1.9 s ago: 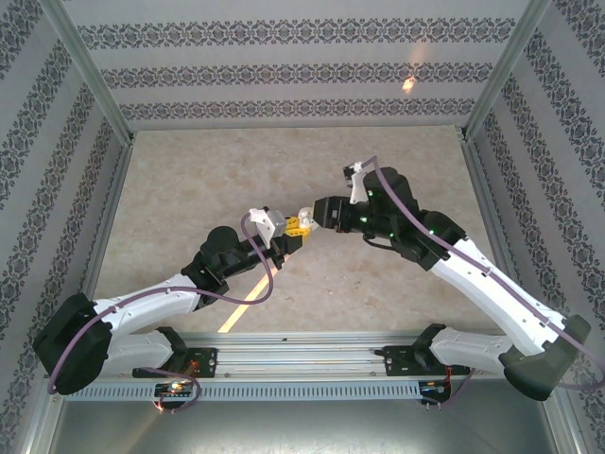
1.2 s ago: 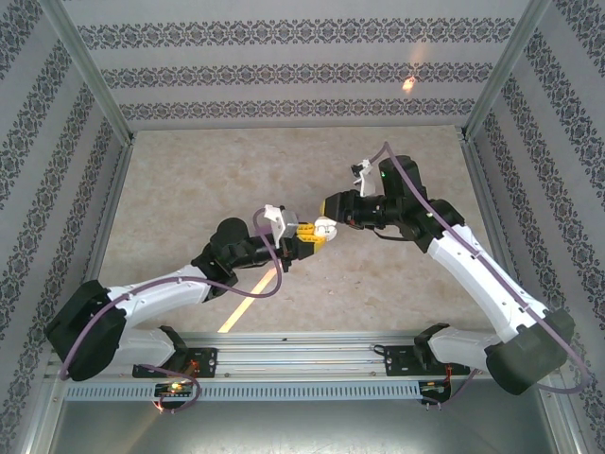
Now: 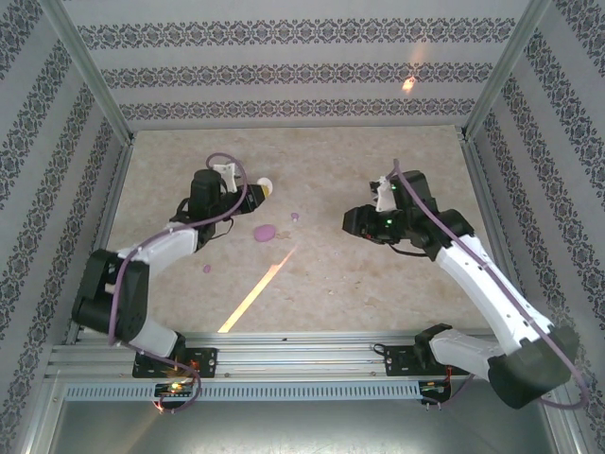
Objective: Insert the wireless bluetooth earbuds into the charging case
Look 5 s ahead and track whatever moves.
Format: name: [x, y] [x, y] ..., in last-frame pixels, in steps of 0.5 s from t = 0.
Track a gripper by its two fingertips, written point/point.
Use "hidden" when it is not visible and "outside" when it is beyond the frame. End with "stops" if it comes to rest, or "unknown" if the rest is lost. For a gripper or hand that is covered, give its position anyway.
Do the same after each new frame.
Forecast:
white charging case: [264, 186] hidden hidden [249, 200] [249, 200] [249, 200] [249, 200] [249, 200] hidden hidden hidden
pink charging case: [265, 233] [265, 233] [265, 233] [265, 233] [265, 233] [265, 233] [267, 232] [269, 232] [272, 231] [274, 232] [280, 238]
robot's left gripper: [262, 191]/[264, 191] [250, 203]/[254, 201] [238, 207]/[253, 202] [240, 194]/[255, 195] [253, 225]/[265, 236] [253, 238]/[263, 252] [256, 238]/[266, 252] [257, 237]/[266, 254] [271, 226]/[277, 245] [276, 231]/[278, 244] [280, 246]/[282, 256]
robot's right gripper: [342, 225]/[352, 229] [314, 224]/[326, 228] [312, 225]/[326, 229] [321, 234]/[335, 238] [314, 234]/[329, 237] [318, 226]/[334, 230] [331, 243]/[347, 247] [332, 239]/[348, 244] [340, 235]/[356, 241] [343, 234]/[358, 240] [334, 236]/[347, 244]

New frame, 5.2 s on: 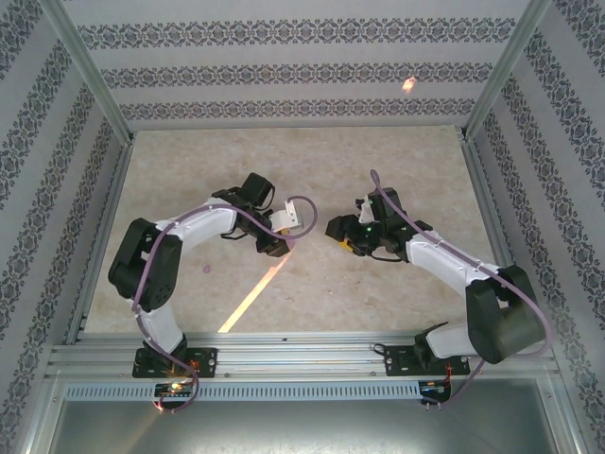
pink charging case: [285, 241] [298, 234] [302, 232] [303, 232] [303, 232] [309, 232] [309, 232] [304, 228] [292, 207] [291, 204] [292, 201]
robot's left gripper: [286, 240]/[288, 250] [301, 233]/[303, 243] [302, 233]/[304, 242] [304, 230]/[307, 240] [304, 232]/[306, 242] [310, 232]/[312, 242] [311, 230]/[313, 240] [282, 209]/[293, 232] [289, 203]/[295, 219] [293, 202]/[297, 216] [293, 200]/[296, 209]
robot's right gripper: [325, 234]/[337, 242] [304, 239]/[315, 248] [302, 237]/[313, 247] [303, 234]/[313, 243] [300, 234]/[311, 245] [299, 223]/[310, 234] [304, 233]/[308, 237] [299, 226]/[303, 230] [293, 202]/[295, 208] [292, 197]/[294, 203] [292, 196]/[293, 203]

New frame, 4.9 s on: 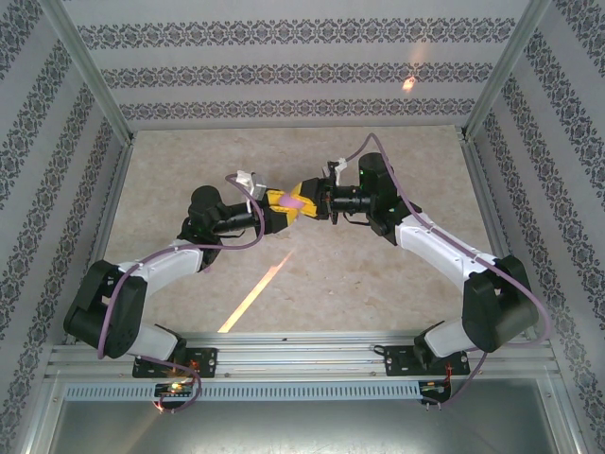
pink charging case: [292, 201] [293, 201] [290, 203] [287, 218] [285, 223] [284, 220] [284, 217] [285, 214] [285, 224] stops
robot's left gripper: [293, 200]/[296, 210] [294, 200]/[297, 209] [292, 204]/[294, 214] [288, 221]/[289, 232] [286, 225]/[286, 236] [285, 224]/[286, 235] [285, 219]/[286, 230] [285, 220]/[286, 230] [284, 225]/[286, 235] stops
robot's right gripper: [291, 196]/[293, 203] [292, 194]/[295, 204] [315, 179]/[320, 191] [302, 216]/[312, 204] [290, 238]/[296, 220] [291, 228]/[294, 221] [290, 214]/[295, 208] [291, 202]/[299, 199] [292, 201]/[303, 200] [292, 221]/[305, 211] [289, 233]/[301, 216]

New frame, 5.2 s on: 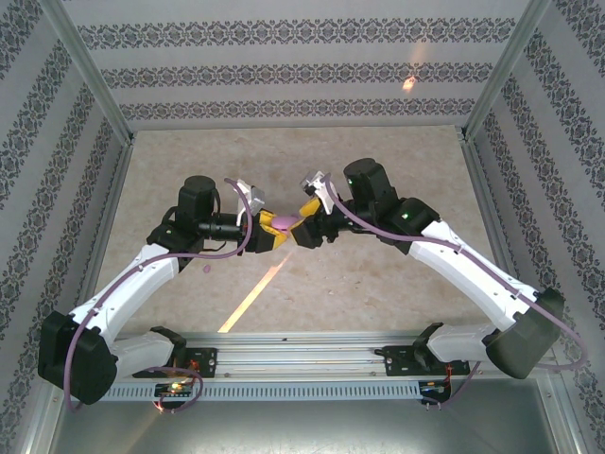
pink charging case: [285, 224] [285, 223] [285, 220] [284, 217] [287, 218] [288, 220] [288, 220] [288, 220] [285, 217] [280, 213] [264, 209]
robot's left gripper: [285, 227]/[286, 236] [285, 229]/[286, 238] [285, 229]/[286, 238] [282, 221]/[285, 245] [287, 221]/[288, 239] [288, 219]/[289, 235] [290, 220]/[290, 234] [290, 224]/[290, 234] [287, 222]/[288, 232] [280, 217]/[282, 225] [267, 211]/[270, 218]
robot's right gripper: [289, 230]/[301, 214] [286, 221]/[297, 208] [285, 214]/[287, 212] [288, 210]/[290, 209] [291, 211]/[293, 209] [291, 212]/[292, 210] [291, 212]/[292, 209] [289, 214]/[291, 211] [283, 219]/[289, 208] [283, 214]/[293, 202] [300, 205]/[313, 199]

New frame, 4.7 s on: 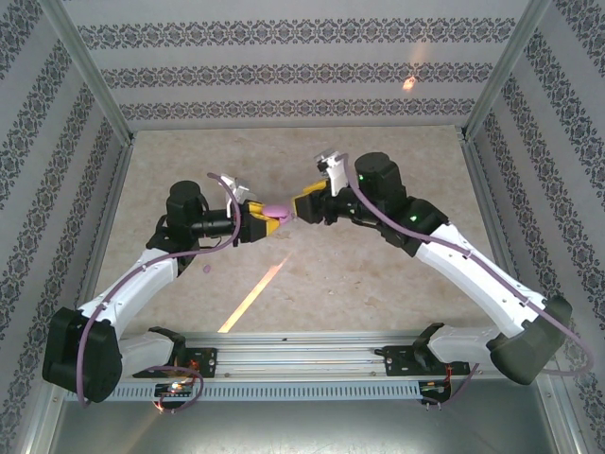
pink charging case: [276, 213] [255, 207] [234, 201] [212, 196] [190, 190] [194, 195] [194, 197] [190, 197] stops
robot's left gripper: [274, 214]/[277, 221] [254, 208]/[258, 215] [207, 208]/[218, 211] [184, 197]/[196, 196] [186, 196]/[197, 195] [187, 198]/[198, 197] [195, 205]/[205, 204] [189, 202]/[199, 199] [183, 200]/[191, 196] stops
robot's right gripper: [292, 201]/[304, 193] [296, 214]/[309, 212] [240, 253]/[251, 253] [202, 264]/[215, 263] [204, 266]/[217, 264] [212, 268]/[219, 266] [239, 270]/[242, 269] [202, 261]/[213, 256] [201, 261]/[211, 252] [208, 267]/[216, 258] [214, 266]/[218, 261]

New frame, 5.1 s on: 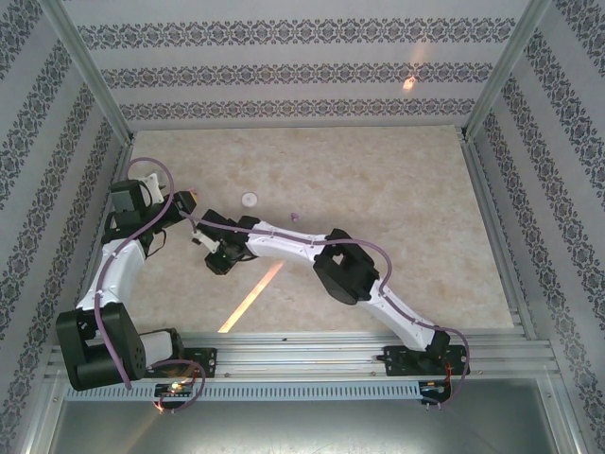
pink charging case: [186, 196] [199, 201] [229, 209] [259, 217] [277, 222] [277, 225] [277, 226] [278, 228] [278, 229] [277, 231] [275, 233]
robot's left gripper: [185, 202]/[193, 198] [196, 206]/[203, 203] [252, 212]/[258, 215] [275, 218]/[279, 225] [277, 223]/[281, 232] [277, 229]/[281, 239] [276, 230]/[280, 240] [277, 231]/[281, 240] [277, 232]/[281, 240] [276, 234]/[280, 242] [273, 236]/[277, 244]
robot's right gripper: [217, 266]/[221, 261] [269, 257]/[274, 255] [321, 262]/[329, 261] [322, 250]/[337, 250] [296, 242]/[304, 240] [280, 230]/[287, 228] [280, 227]/[288, 224] [284, 222]/[293, 220] [325, 228]/[336, 229] [316, 261]/[331, 266] [309, 263]/[324, 268]

